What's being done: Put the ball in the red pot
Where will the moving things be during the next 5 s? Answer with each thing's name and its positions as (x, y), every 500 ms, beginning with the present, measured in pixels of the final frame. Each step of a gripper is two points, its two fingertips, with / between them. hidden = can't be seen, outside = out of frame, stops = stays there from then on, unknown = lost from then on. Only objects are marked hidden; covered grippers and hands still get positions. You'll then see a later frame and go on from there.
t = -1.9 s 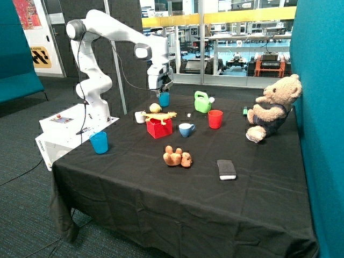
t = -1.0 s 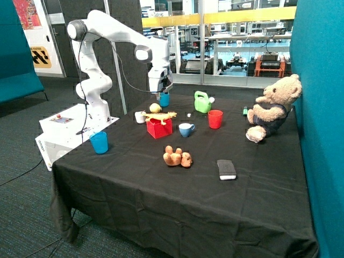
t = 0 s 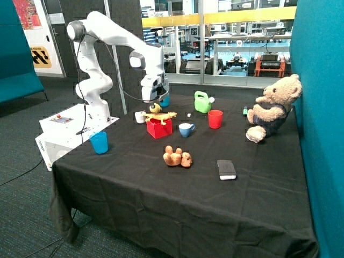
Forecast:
yellow toy lizard: (160, 117) (160, 117) (160, 117) (160, 117) (160, 117) (160, 117) (161, 117) (161, 117) (160, 116) (162, 114) (164, 109)
gripper: (154, 108)/(161, 103) (153, 112)/(160, 107) (153, 115)/(160, 110) (153, 117)/(160, 112) (157, 118)/(163, 113) (157, 119)/(163, 113) (157, 119)/(163, 114) (158, 118)/(161, 115) (158, 118)/(161, 115) (159, 115)/(162, 113) (162, 110)/(165, 107)

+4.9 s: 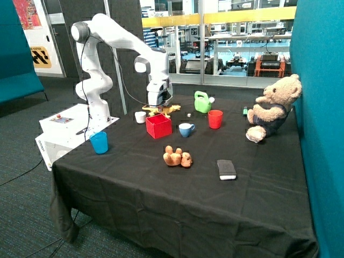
yellow toy lizard: (163, 110) (169, 104) (174, 100) (179, 101) (183, 105) (184, 109) (184, 112) (184, 115) (185, 117) (186, 120) (187, 122)
gripper: (161, 111)/(164, 109) (168, 105)/(170, 103) (175, 101)/(176, 99) (179, 103)/(181, 100) (184, 106)/(186, 104) (186, 111)/(188, 108) (187, 115)/(188, 113) (185, 118)/(186, 115) (185, 118)/(186, 115) (184, 119)/(188, 114) (184, 118)/(187, 112)

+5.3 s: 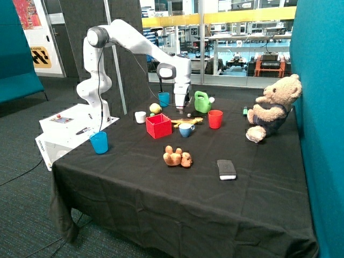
gripper: (182, 113)/(185, 107) (180, 107)/(181, 102) (177, 101)/(178, 96) (170, 96)/(171, 92) (170, 95)/(170, 90) (172, 95)/(169, 91) (167, 96)/(164, 92) (163, 97)/(159, 93) (164, 99)/(159, 95) (164, 101)/(159, 97) (159, 101)/(156, 97)

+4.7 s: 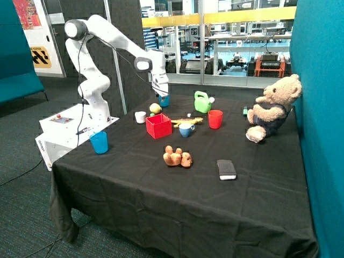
gripper: (163, 102)/(158, 98) (157, 101)/(153, 97) (154, 102)/(151, 98) (156, 105)/(153, 101) (157, 107)/(154, 103) (156, 109)/(154, 105) (156, 110)/(154, 105) (156, 111)/(154, 106) (156, 110)/(155, 107) (156, 110)/(155, 108) (155, 105)/(154, 104)

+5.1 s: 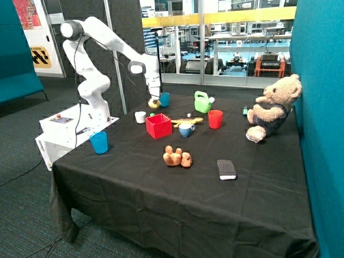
yellow ball: (154, 103) (155, 96) (157, 90) (163, 90) (169, 92) (173, 95) (171, 97) (168, 100) (164, 105) (161, 109) (158, 114)
gripper: (155, 103)/(155, 102) (156, 96)/(156, 94) (158, 90)/(158, 88) (164, 90)/(164, 88) (170, 91)/(170, 90) (173, 94)/(173, 93) (172, 96)/(172, 95) (168, 100)/(169, 98) (163, 105)/(165, 103) (161, 109)/(162, 107) (158, 113)/(159, 111)

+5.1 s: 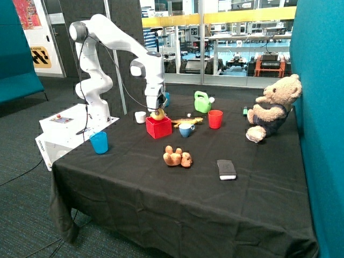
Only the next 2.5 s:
yellow ball: (157, 114) (158, 118) (160, 121) (161, 123) stops
gripper: (158, 114)/(159, 112) (158, 118)/(159, 116) (160, 121)/(161, 117) (160, 122)/(162, 116) (158, 119)/(161, 114) (156, 114)/(159, 108)

